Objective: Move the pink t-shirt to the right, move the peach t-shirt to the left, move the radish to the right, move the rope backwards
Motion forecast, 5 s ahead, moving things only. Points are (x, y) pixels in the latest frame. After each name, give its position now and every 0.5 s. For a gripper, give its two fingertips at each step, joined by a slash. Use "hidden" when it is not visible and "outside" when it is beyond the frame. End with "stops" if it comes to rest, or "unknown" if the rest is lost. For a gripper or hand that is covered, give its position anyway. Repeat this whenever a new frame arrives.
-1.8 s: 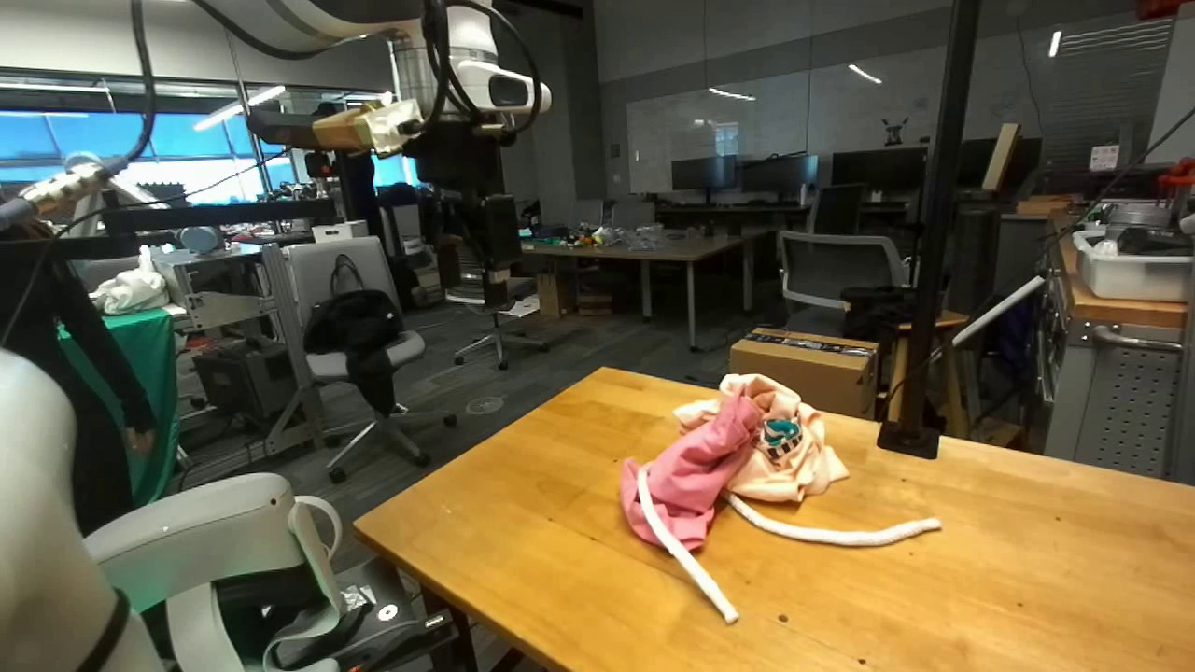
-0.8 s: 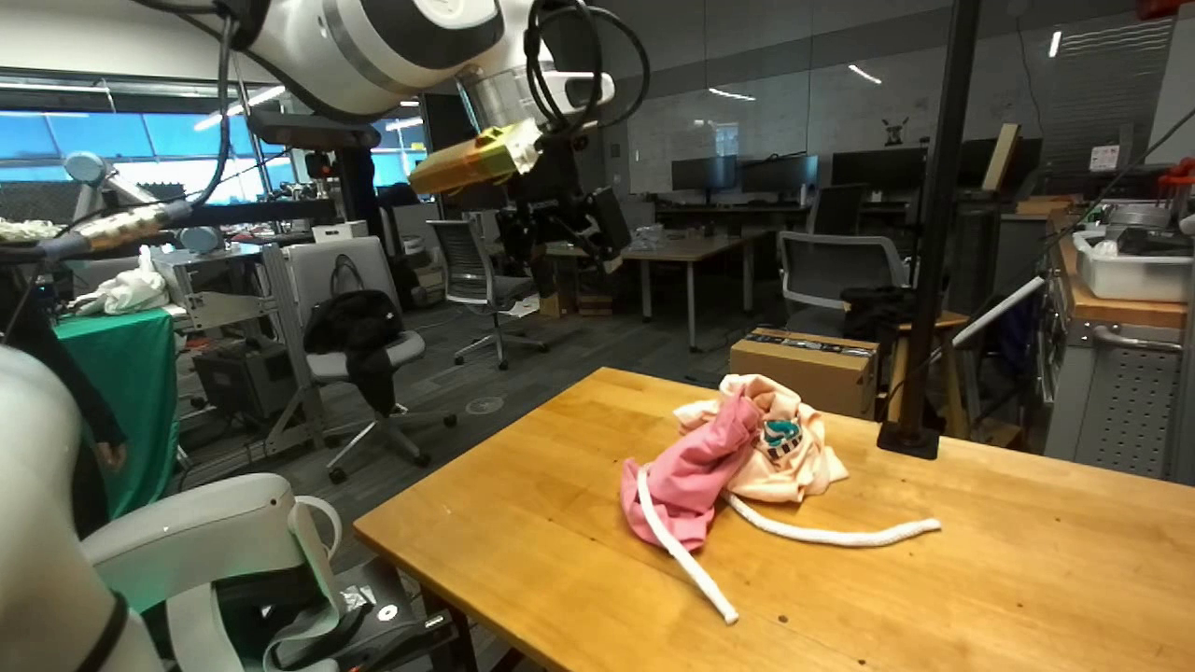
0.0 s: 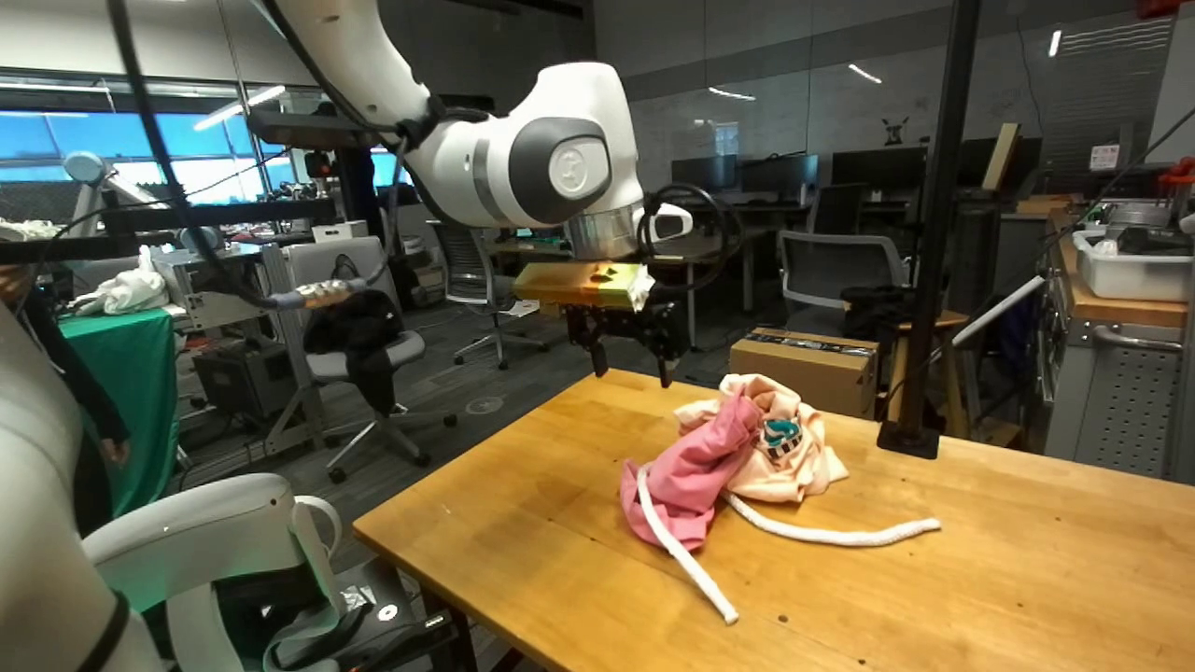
pink t-shirt: (689, 474) (689, 474) (690, 476) (692, 479) (695, 483) (699, 484) (718, 461) (763, 368) (812, 279) (898, 247) (1033, 245)
gripper: (667, 383)/(605, 374) (676, 408)/(617, 397) (695, 436)/(637, 427) (707, 453)/(648, 445) (711, 461)/(662, 454) (709, 472)/(692, 469) (721, 445)/(714, 444) (763, 319)/(756, 321) (787, 227)/(781, 230) (864, 200)/(857, 204) (1031, 176)/(1019, 181)

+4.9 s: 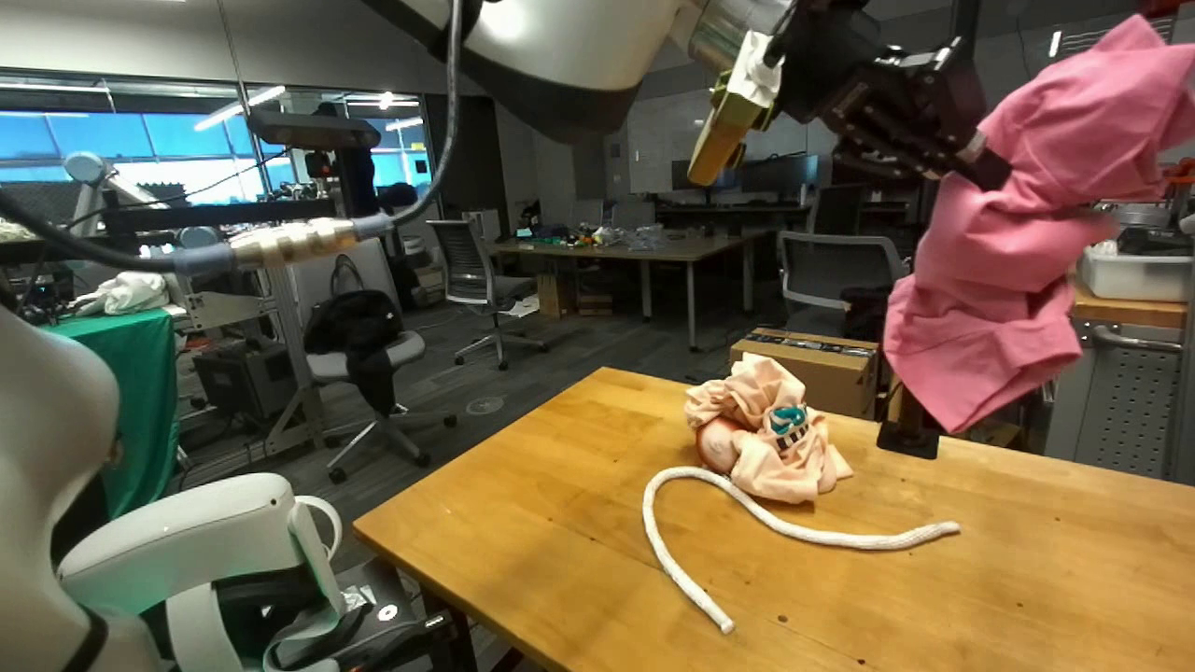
pink t-shirt: (1025, 233) (1081, 323) (1135, 406) (1177, 445) (1107, 621) (1098, 647) stops
gripper: (1002, 177)/(991, 183) outside/(1181, 219) outside outside outside outside/(1165, 411) (862, 375)/(806, 355) (725, 366)/(676, 350) (730, 383)/(677, 373) (778, 383)/(726, 379) (805, 398)/(754, 395)

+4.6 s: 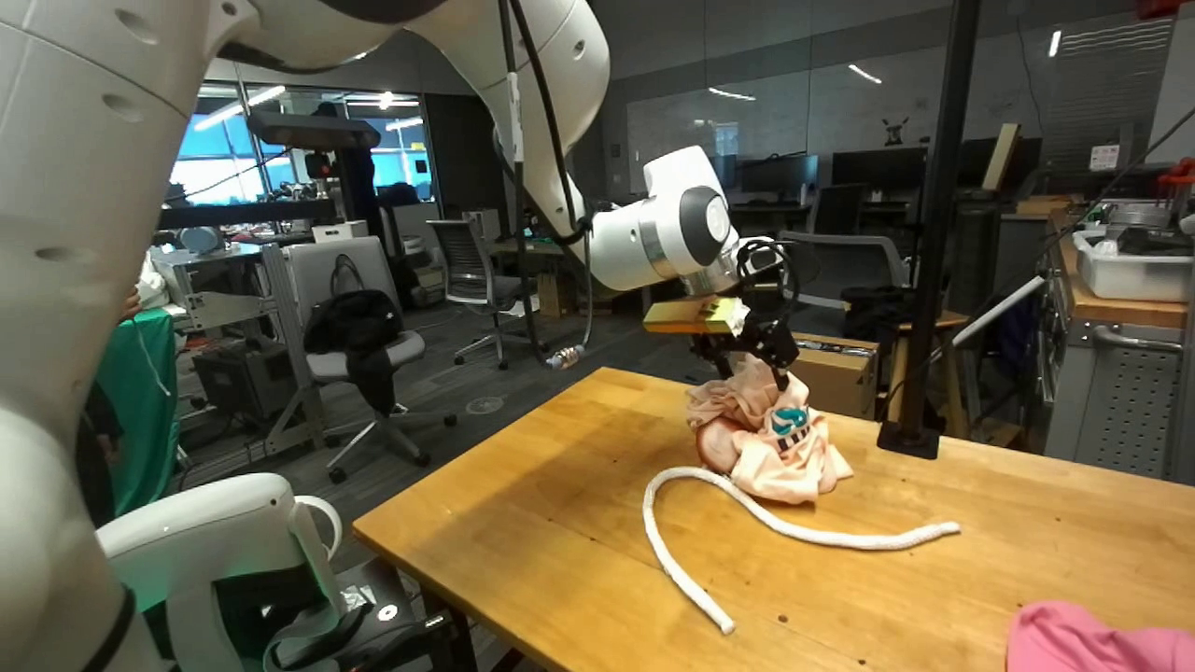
gripper: (783, 385)/(731, 381) (808, 401)/(761, 399) (794, 394)/(777, 394) (789, 343)/(779, 344) (762, 304)/(753, 306) (730, 332)/(701, 332) (764, 363)/(706, 363) (772, 380)/(716, 379) (781, 406)/(725, 402) (788, 429)/(741, 426) (766, 419)/(750, 418)

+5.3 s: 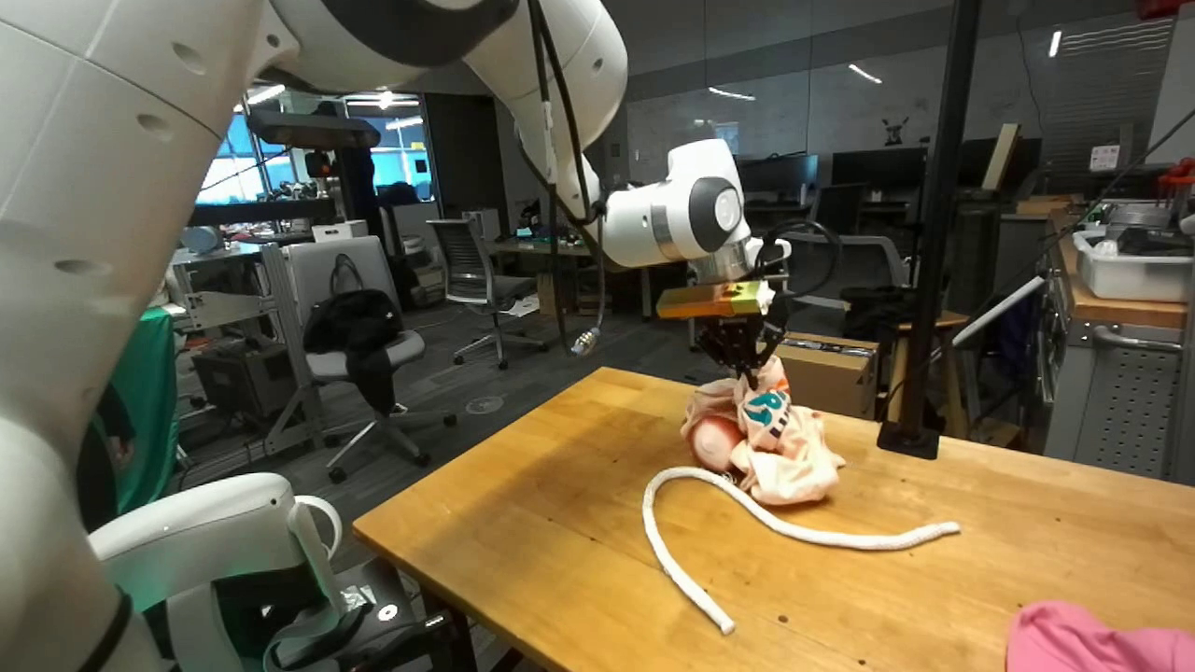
peach t-shirt: (769, 435) (729, 383) (624, 355) (568, 372) (525, 437) (518, 454) (517, 470) (519, 480) stops
gripper: (753, 386)/(748, 386) (722, 307)/(716, 308) (632, 270)/(626, 269) (576, 273)/(570, 271) (540, 348)/(536, 343) (523, 379)/(519, 374) (526, 388)/(517, 372) (548, 403)/(523, 356) (609, 434)/(562, 393) (665, 433)/(608, 415) (719, 423)/(660, 422)

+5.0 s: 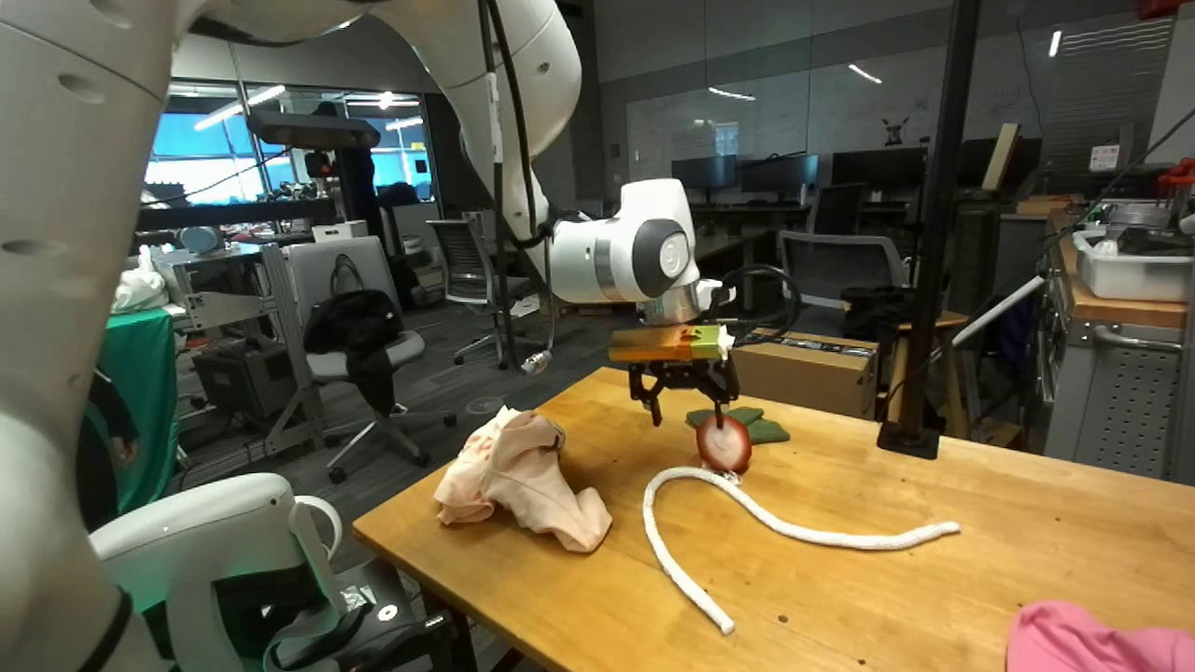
plush radish: (730, 439) (726, 439) (726, 439) (728, 440) (729, 439) (730, 439) (731, 440) (746, 428) (788, 386) (845, 314) (887, 293)
gripper: (719, 423)/(660, 422) (738, 401)/(683, 412) (739, 413)/(684, 423) (750, 430)/(694, 436) (749, 437)/(693, 435) (740, 432)/(684, 428) (740, 440)/(707, 437) (736, 438)/(727, 437) (789, 372)/(779, 373) (841, 299)/(832, 302) (877, 281)/(869, 284)

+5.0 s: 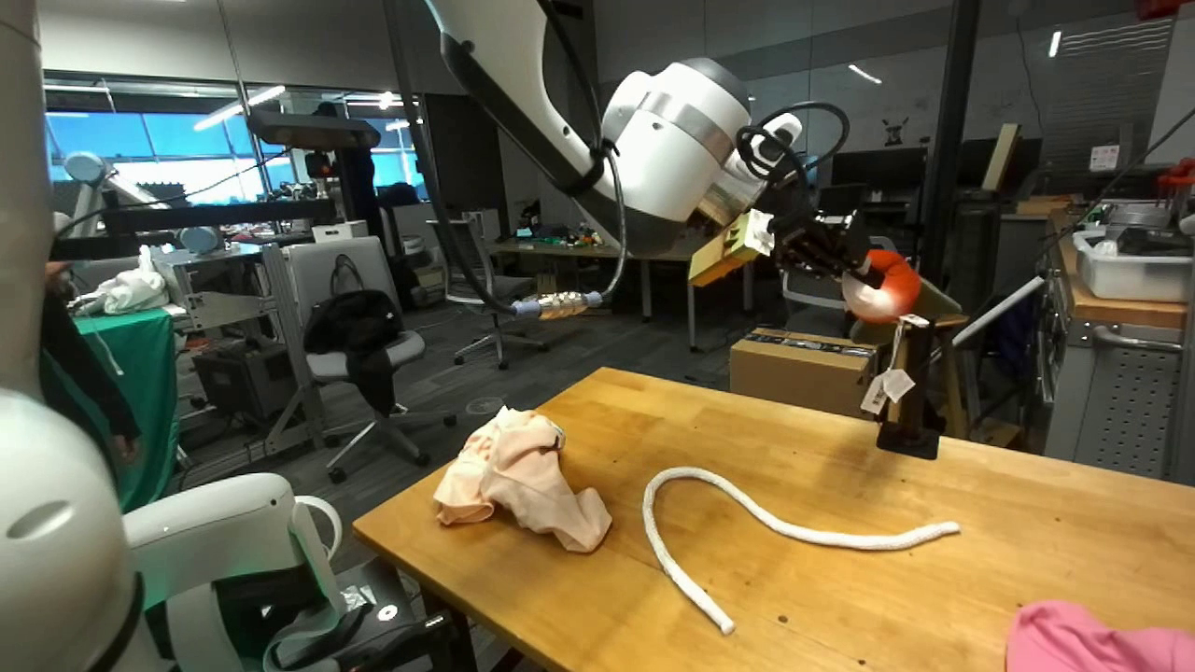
plush radish: (887, 293) (946, 302) (1005, 316) (1059, 336) (1095, 343) (1112, 368) (1117, 485) (1118, 523) stops
gripper: (877, 281)/(869, 284) (941, 278)/(932, 280) (988, 313)/(978, 314) (1054, 323)/(1043, 324) (1095, 334)/(1084, 335) (1118, 335)/(1093, 335) (1164, 347)/(1093, 346) (1021, 360)/(960, 351) (873, 378)/(827, 358) (792, 415)/(751, 388) (722, 435)/(687, 403)

